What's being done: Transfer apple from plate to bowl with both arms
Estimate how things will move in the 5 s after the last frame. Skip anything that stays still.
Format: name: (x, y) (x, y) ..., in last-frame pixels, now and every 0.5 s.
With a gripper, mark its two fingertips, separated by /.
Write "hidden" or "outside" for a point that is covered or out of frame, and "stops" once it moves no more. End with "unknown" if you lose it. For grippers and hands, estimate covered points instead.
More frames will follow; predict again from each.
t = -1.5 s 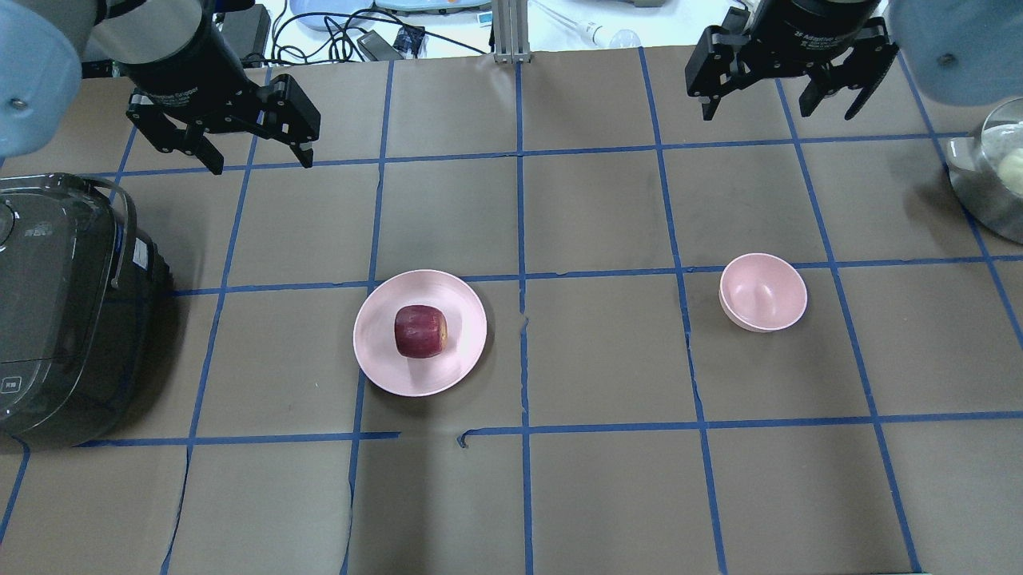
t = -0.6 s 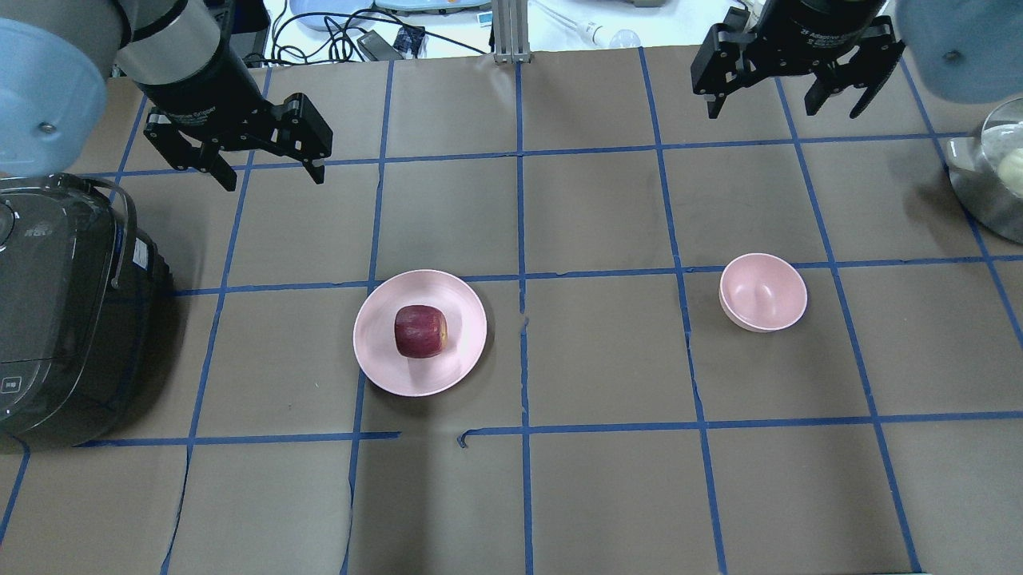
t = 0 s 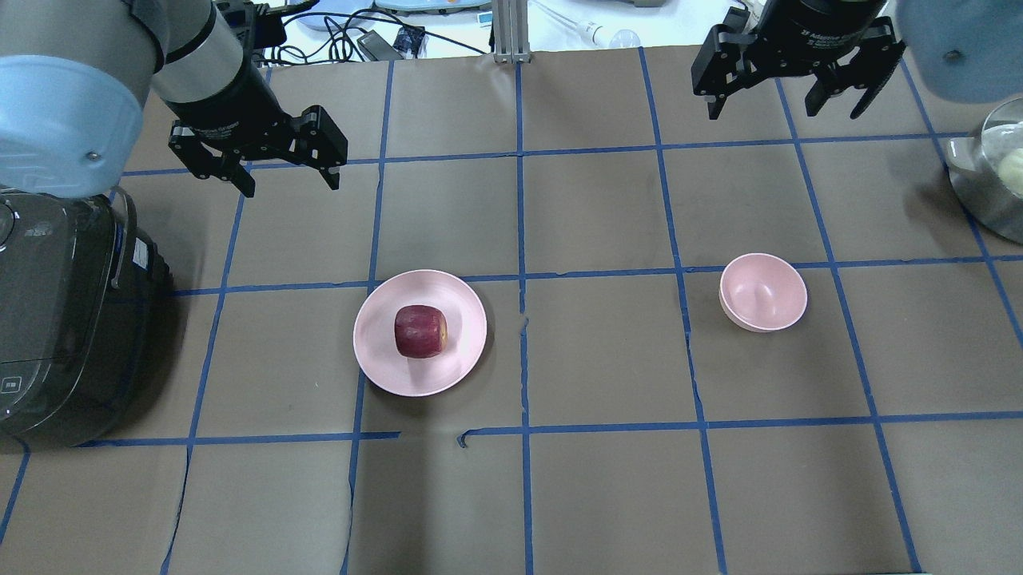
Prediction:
red apple: (420, 331) (420, 331) (420, 331) (420, 331) (420, 331) (420, 331) (420, 331) (419, 328) (416, 319) (415, 309) (471, 289)
small pink bowl: (762, 292) (762, 292) (762, 292) (762, 292) (762, 292) (735, 288) (682, 279) (639, 279) (622, 300) (606, 319) (606, 319)
robot's left gripper: (256, 191)/(333, 183) (290, 211)/(364, 204) (336, 248)/(403, 241) (358, 286)/(421, 281) (377, 313)/(437, 311) (387, 326)/(445, 326) (390, 342)/(448, 342) (392, 328)/(442, 329) (390, 325)/(433, 326) (392, 306)/(437, 304) (432, 276)/(478, 269)
robot's right gripper: (716, 111)/(805, 108) (740, 131)/(828, 127) (804, 202)/(881, 194) (786, 271)/(848, 266) (775, 292)/(818, 288) (796, 292)/(799, 291) (761, 273)/(764, 273) (665, 283)/(668, 283) (643, 314)/(647, 314) (642, 256)/(694, 257) (698, 137)/(773, 140)

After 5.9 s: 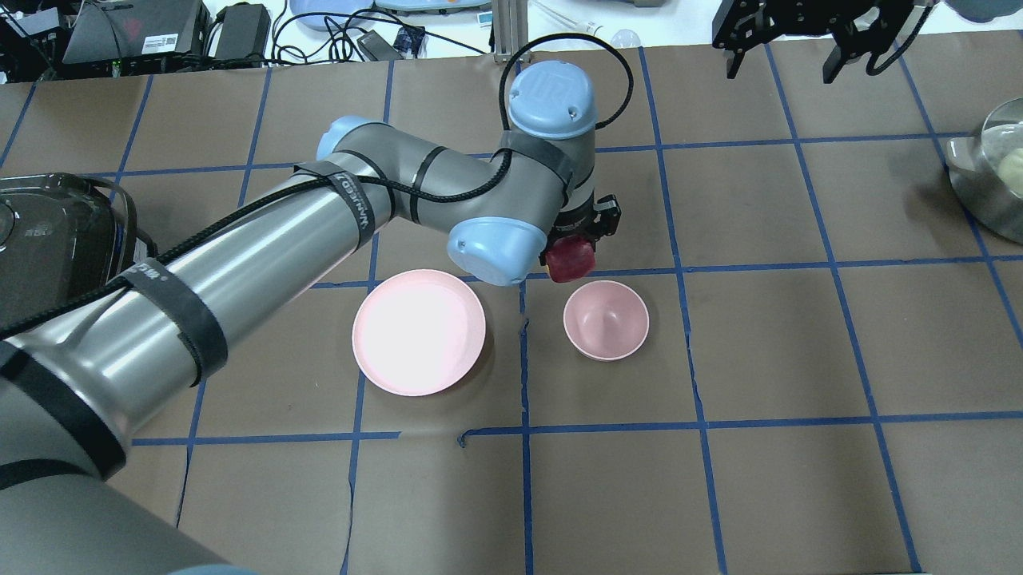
red apple: (569, 256) (582, 279) (596, 303) (605, 318) (606, 325) stops
robot's left gripper: (554, 266)/(597, 254) (578, 291)/(620, 278) (575, 309)/(618, 297) (575, 317)/(617, 305) (583, 329)/(624, 315) (553, 330)/(607, 314) (533, 292)/(591, 272) (471, 245)/(536, 231) (346, 204)/(418, 204) (270, 168)/(347, 173) (256, 154)/(337, 158)
robot's right gripper: (733, 72)/(822, 77) (725, 80)/(815, 88) (727, 82)/(816, 91) (724, 101)/(814, 110) (723, 120)/(814, 129) stops

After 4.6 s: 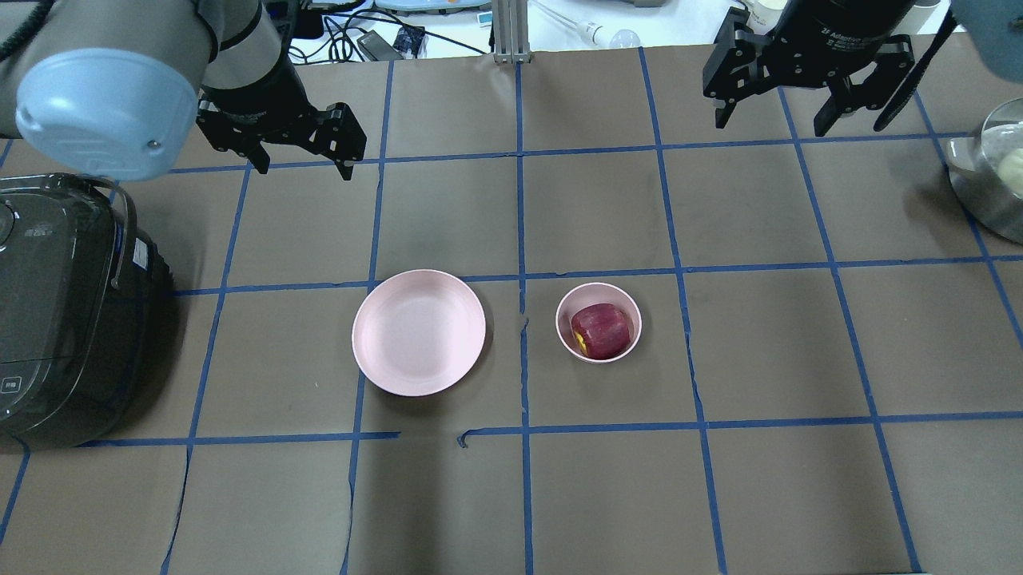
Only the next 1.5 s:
robot's left gripper: (270, 162)/(347, 166) (254, 156)/(335, 161) (246, 159)/(327, 166) (229, 160)/(311, 167)

